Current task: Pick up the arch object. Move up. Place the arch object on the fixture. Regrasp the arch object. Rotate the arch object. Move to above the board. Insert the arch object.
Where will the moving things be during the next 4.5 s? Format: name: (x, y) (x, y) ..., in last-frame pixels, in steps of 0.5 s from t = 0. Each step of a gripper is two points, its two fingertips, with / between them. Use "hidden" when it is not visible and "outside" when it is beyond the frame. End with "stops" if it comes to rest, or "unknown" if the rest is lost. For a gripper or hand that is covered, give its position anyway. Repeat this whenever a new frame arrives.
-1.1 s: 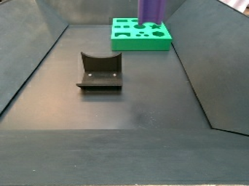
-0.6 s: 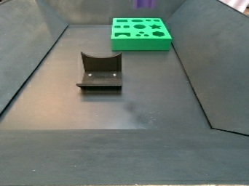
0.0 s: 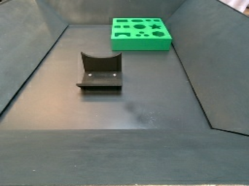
purple arch block: hidden hidden (126, 2) (120, 6) (118, 11) (120, 13) (123, 16) stops
gripper: outside outside outside outside outside outside (119, 1)/(130, 1) (119, 2)/(130, 2) (118, 2)/(129, 2) (117, 3)/(128, 3)

